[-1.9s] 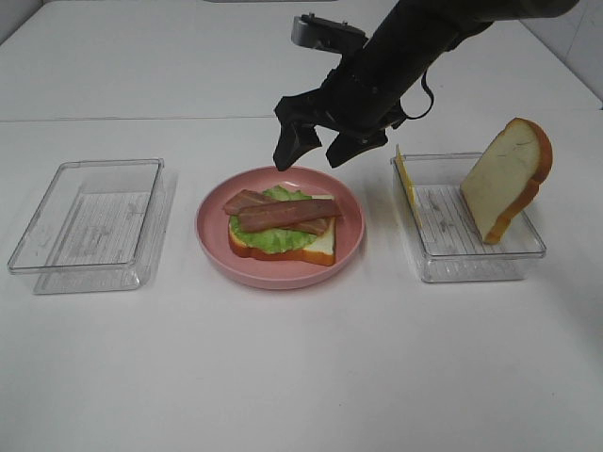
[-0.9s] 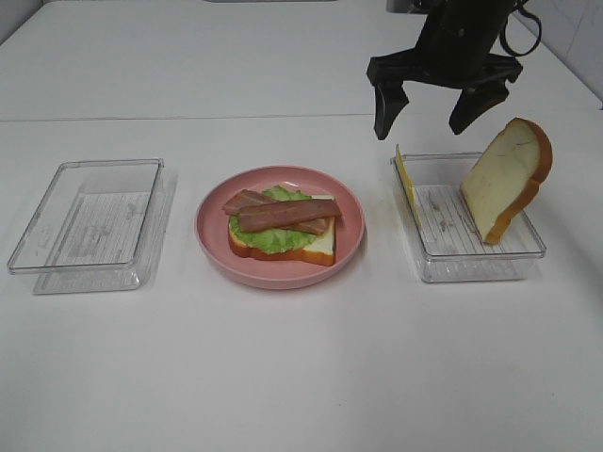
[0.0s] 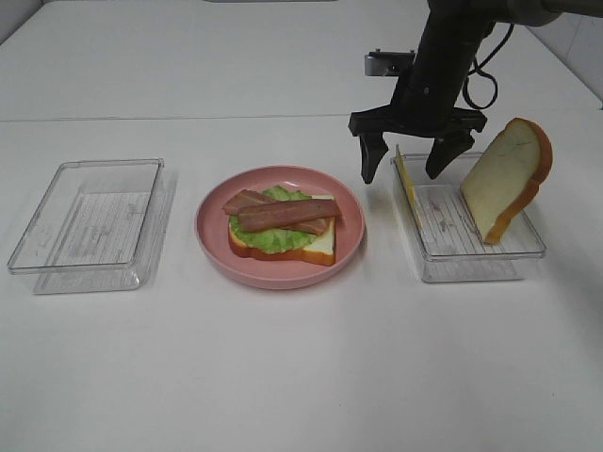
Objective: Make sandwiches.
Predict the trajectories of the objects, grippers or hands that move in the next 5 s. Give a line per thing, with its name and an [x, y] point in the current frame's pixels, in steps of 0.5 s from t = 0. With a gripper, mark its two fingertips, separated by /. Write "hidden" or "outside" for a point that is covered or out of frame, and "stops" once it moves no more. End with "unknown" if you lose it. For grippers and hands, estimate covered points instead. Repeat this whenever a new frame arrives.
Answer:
yellow cheese slice: [407, 186] [408, 186] [409, 186] [411, 182] [385, 140] [342, 109] [259, 129] [253, 168] [269, 186] [285, 204] [290, 212]
black robot gripper: [367, 183]/[432, 178] [380, 182]/[421, 178] [393, 181]/[414, 179] [401, 180]/[410, 176] [379, 134]/[387, 130] [341, 100]/[348, 96] [263, 118]/[268, 114] [255, 158]/[261, 157] [275, 179]/[281, 177] [293, 200]/[299, 196] [290, 196]/[321, 203]

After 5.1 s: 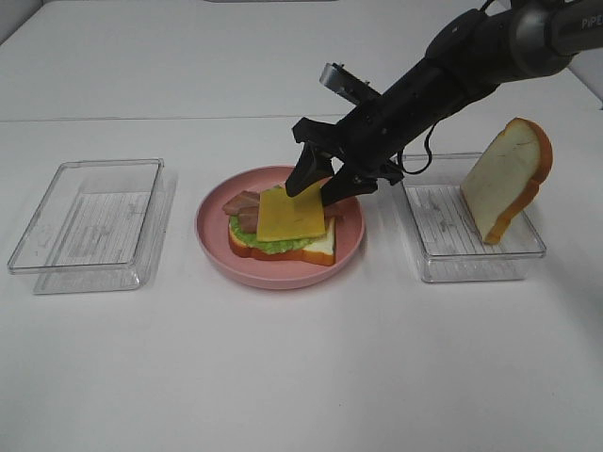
white bread slice: [507, 180] [507, 180] [507, 180] [507, 180] [507, 180] [507, 180] [504, 182] [507, 152] [459, 100] [385, 73] [312, 104]
black robot gripper: [289, 195]/[324, 203] [307, 171]/[355, 180] [364, 113]/[436, 117] [431, 120]/[504, 127] [498, 127]/[572, 137] [491, 161]/[560, 170] [498, 175]/[536, 175] [505, 146]/[530, 143] [461, 93]/[480, 97] [390, 63]/[404, 74] [317, 95]/[330, 106]

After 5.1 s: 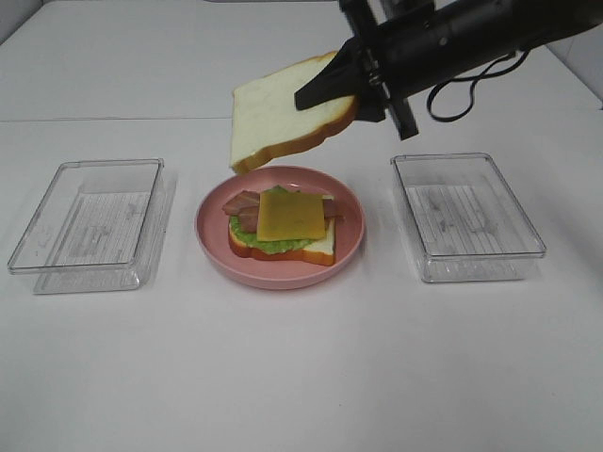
white bread slice: [292, 112] [275, 171] [275, 192] [277, 199] [278, 204] [281, 206] [282, 206] [282, 204] [282, 203] [285, 209] [285, 209]
black robot gripper: [297, 104]/[310, 114] [279, 164]/[293, 175] [278, 185]/[292, 196] [281, 192]/[295, 202] [277, 188]/[307, 209] [275, 185]/[321, 216] [282, 186]/[326, 215] [289, 178]/[331, 206] [298, 171]/[339, 197] [320, 161]/[371, 179] [412, 134]/[494, 134]

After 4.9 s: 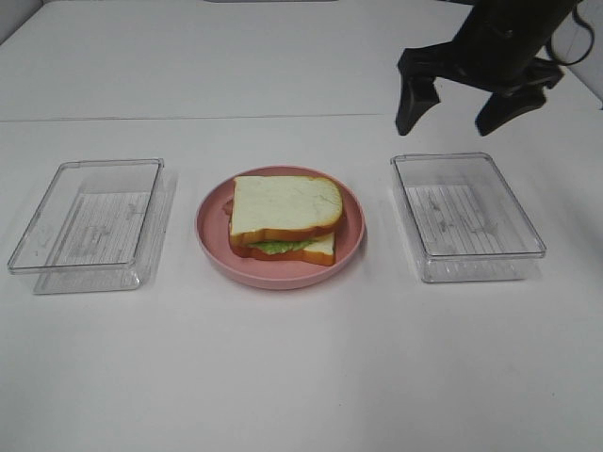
black robot gripper: [401, 134]/[482, 134] [484, 135]/[571, 135] [532, 151]/[589, 150] [577, 167]/[601, 166] outside outside outside outside outside outside outside

